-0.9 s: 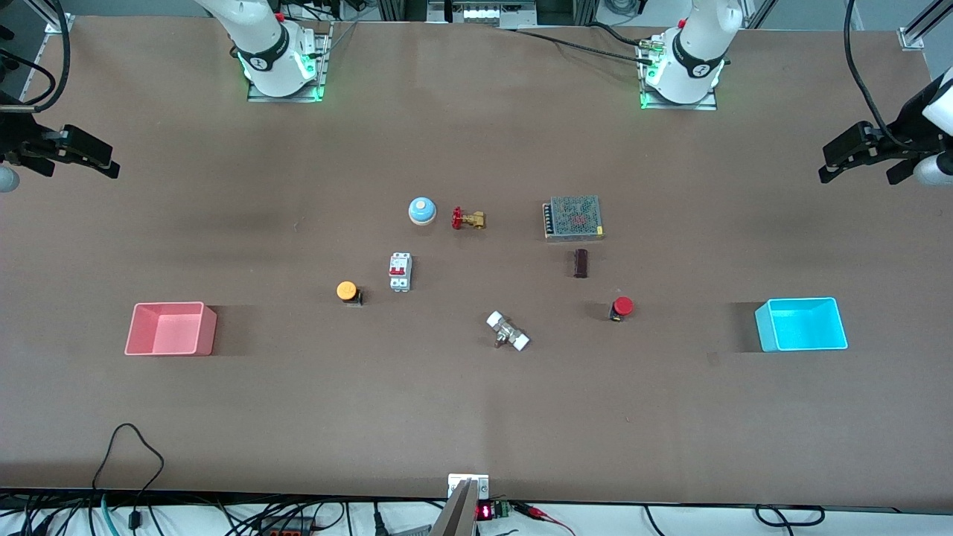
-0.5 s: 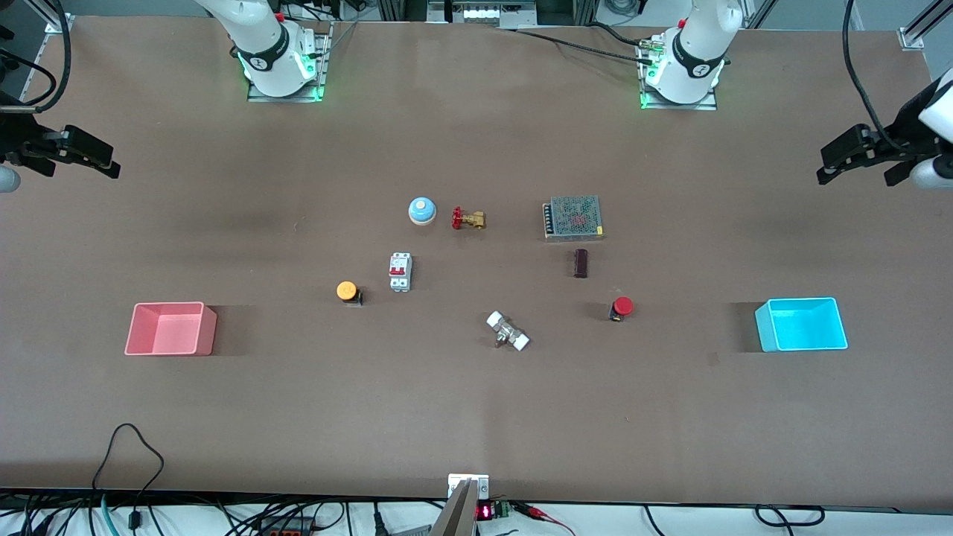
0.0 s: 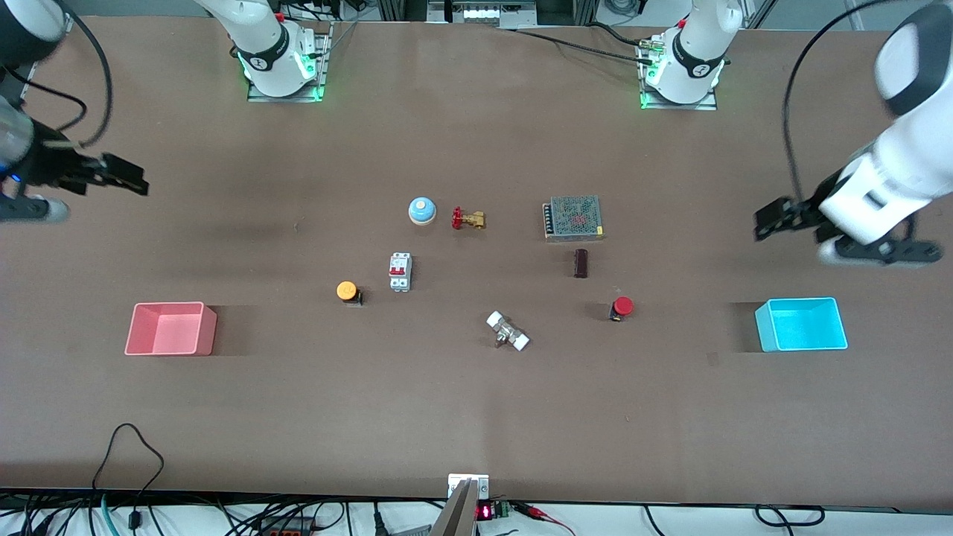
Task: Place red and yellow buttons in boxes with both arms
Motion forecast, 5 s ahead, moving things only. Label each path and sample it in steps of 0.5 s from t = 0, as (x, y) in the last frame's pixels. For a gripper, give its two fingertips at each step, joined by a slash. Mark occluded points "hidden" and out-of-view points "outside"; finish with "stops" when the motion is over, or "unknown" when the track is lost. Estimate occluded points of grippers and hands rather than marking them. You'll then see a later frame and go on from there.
yellow push button: (348, 293) (348, 293) (348, 293) (348, 293) (348, 293) (348, 293) (348, 293) (348, 293) (345, 296) (322, 312) (239, 319)
red push button: (621, 308) (621, 308) (621, 308) (621, 308) (621, 308) (621, 308) (626, 311) (663, 320) (724, 332) (780, 329) (807, 325)
robot's left gripper: (759, 235)/(815, 237) (673, 290)/(720, 288) (624, 308)/(665, 304) (602, 304)/(641, 300) (603, 309)/(639, 305) (608, 310)/(631, 307) (612, 310)/(629, 308) (653, 322)/(671, 318) (715, 331)/(734, 329) (778, 330)/(797, 329) (805, 322)/(825, 323)
robot's right gripper: (87, 190)/(144, 191) (171, 247)/(222, 243) (246, 272)/(293, 269) (293, 282)/(335, 281) (323, 285)/(363, 285) (325, 288)/(365, 287) (327, 289)/(365, 289) (328, 291)/(361, 292) (337, 294)/(355, 294) (332, 308)/(350, 308) (234, 322)/(255, 323)

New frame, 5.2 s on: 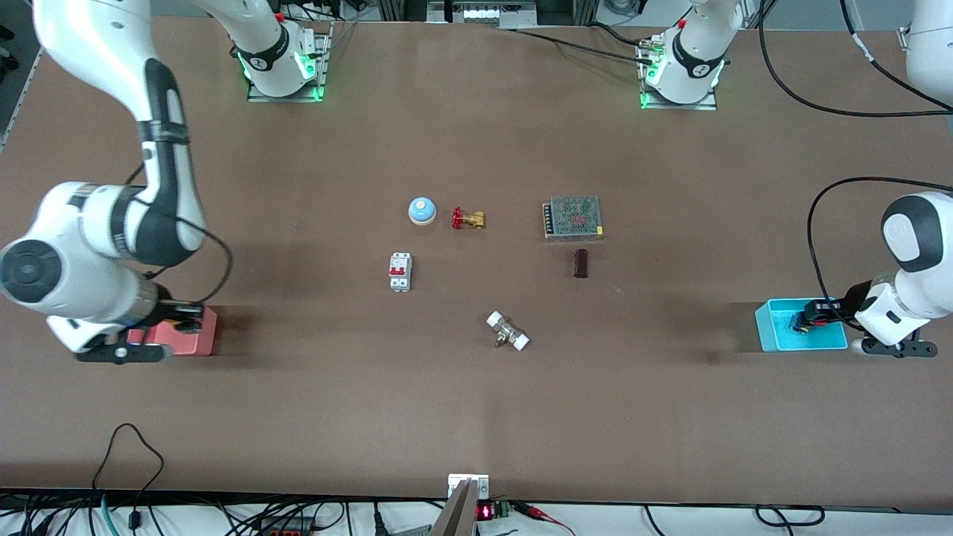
robot's left gripper: (805, 319)/(824, 320) (789, 323)/(806, 324) (790, 331)/(826, 335) (787, 324)/(834, 327) (759, 276)/(812, 278) (792, 220)/(852, 221) (810, 211)/(874, 212) (826, 202)/(890, 203) (812, 183)/(872, 187) (821, 182)/(887, 184) (823, 180)/(890, 182)
robot's right gripper: (177, 318)/(198, 318) (147, 316)/(167, 317) (166, 325)/(186, 325) (161, 323)/(180, 325) (168, 325)/(186, 327) (145, 329)/(186, 332) (129, 312)/(175, 312) (116, 235)/(170, 233) (65, 212)/(121, 212) (48, 195)/(108, 195) (53, 184)/(112, 185)

